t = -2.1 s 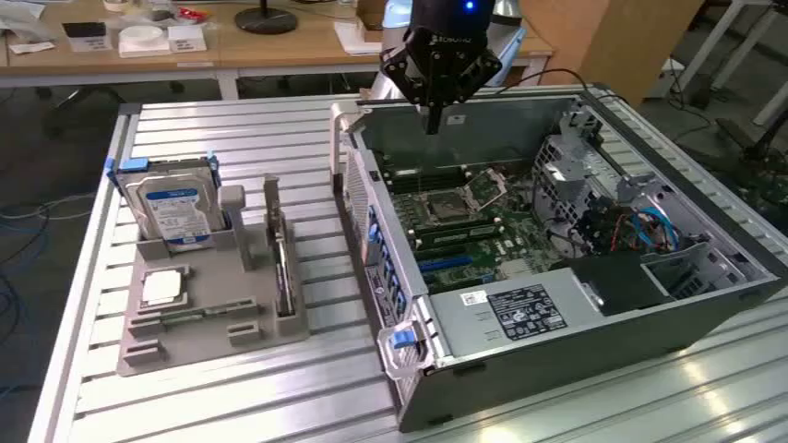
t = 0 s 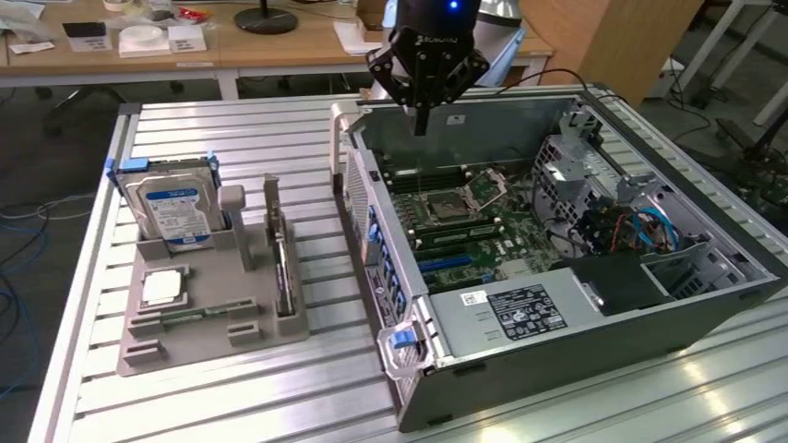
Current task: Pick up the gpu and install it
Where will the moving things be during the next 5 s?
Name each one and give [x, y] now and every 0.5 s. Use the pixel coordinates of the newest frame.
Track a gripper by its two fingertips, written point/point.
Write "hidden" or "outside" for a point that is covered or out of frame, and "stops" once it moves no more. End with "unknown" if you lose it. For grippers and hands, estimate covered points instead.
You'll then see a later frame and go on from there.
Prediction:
gripper: [416, 130]/[416, 130] [412, 130]/[411, 130] [407, 131]/[406, 131] [402, 131]/[401, 131] [396, 131]/[396, 131] [391, 132]/[390, 132] [386, 132]/[386, 132] [380, 133]/[380, 133] [375, 133]/[375, 133] [369, 134]/[369, 134] [364, 134]/[363, 134]

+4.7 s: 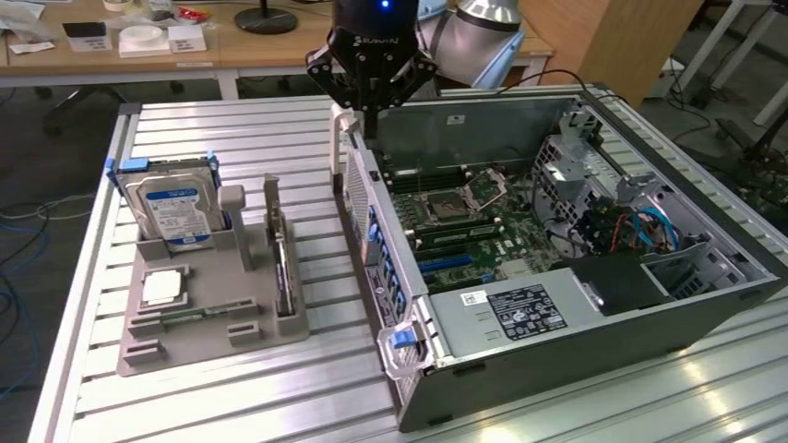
gripper: [367, 134]/[367, 134] [361, 134]/[361, 134] [355, 135]/[355, 135] [349, 135]/[349, 135] [343, 136]/[343, 136] [337, 136]/[337, 136] [330, 137]/[330, 137] [324, 137]/[324, 137] [318, 138]/[318, 138] [310, 139]/[310, 139] [302, 140]/[301, 140]

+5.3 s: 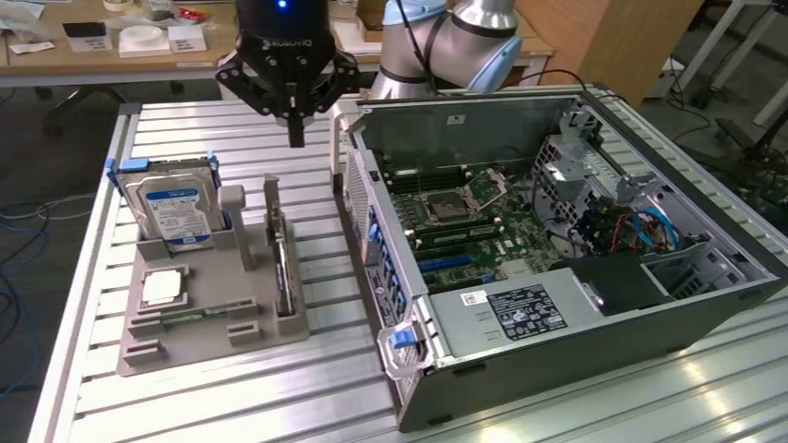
gripper: [296, 141]/[296, 141] [284, 144]/[283, 144] [272, 146]/[272, 146] [265, 147]/[265, 147] [261, 148]/[261, 148] [261, 148]/[261, 148] [261, 148]/[261, 148] [263, 148]/[260, 148] [272, 147]/[250, 148] [282, 145]/[239, 148] [287, 146]/[232, 150]

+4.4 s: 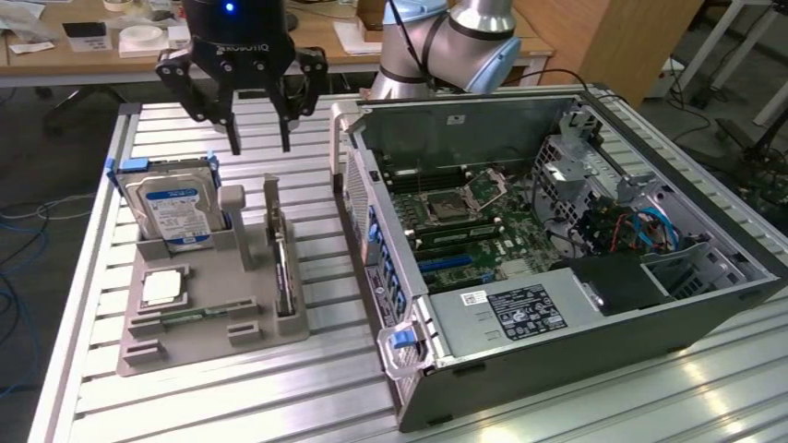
gripper: [281, 146]/[241, 148] [288, 145]/[232, 149] [288, 150]/[233, 155] [289, 158]/[234, 163] [289, 164]/[235, 170] [290, 171]/[236, 176] [291, 177]/[237, 183] [291, 182]/[238, 188] [292, 185]/[238, 191] [292, 188]/[239, 194] [292, 191]/[239, 197]

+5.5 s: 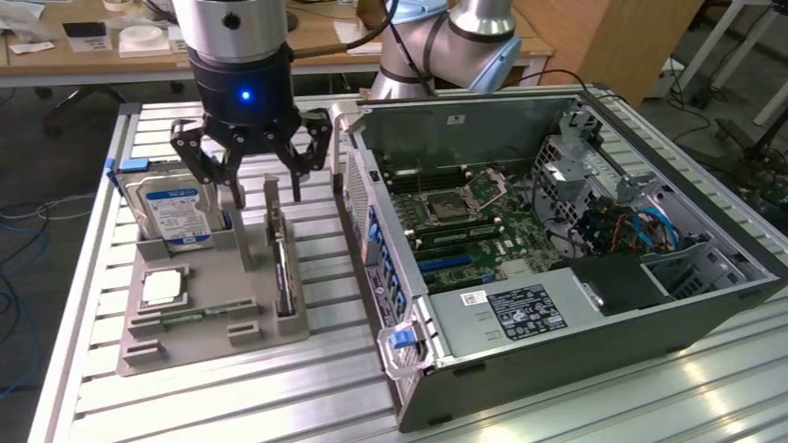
gripper: [293, 196]/[240, 202] [293, 200]/[241, 207] [293, 204]/[242, 211] [294, 208]/[243, 215] [294, 212]/[244, 219] [294, 217]/[245, 223] [295, 221]/[246, 228] [295, 227]/[246, 235] [295, 232]/[247, 239] [296, 237]/[248, 245] [296, 242]/[250, 250]

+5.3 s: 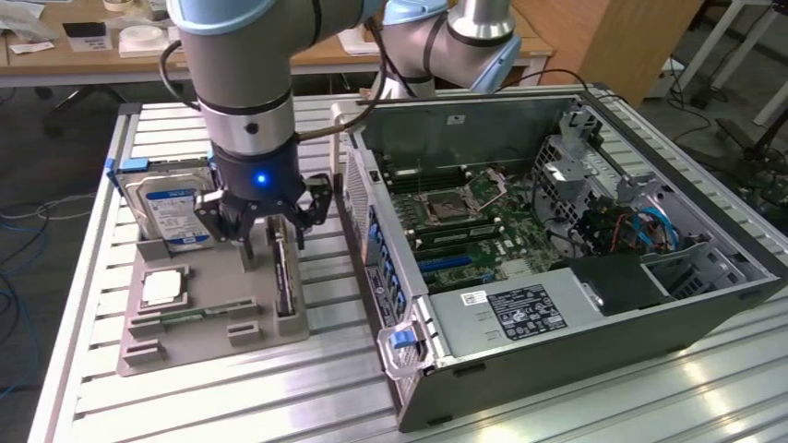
gripper: [296, 245]/[250, 253] [296, 248]/[251, 256] [297, 252]/[252, 260] [297, 256]/[253, 264] [297, 261]/[254, 269] [298, 265]/[255, 273] [298, 266]/[255, 274] [298, 266]/[255, 274] [293, 268]/[261, 274] stops

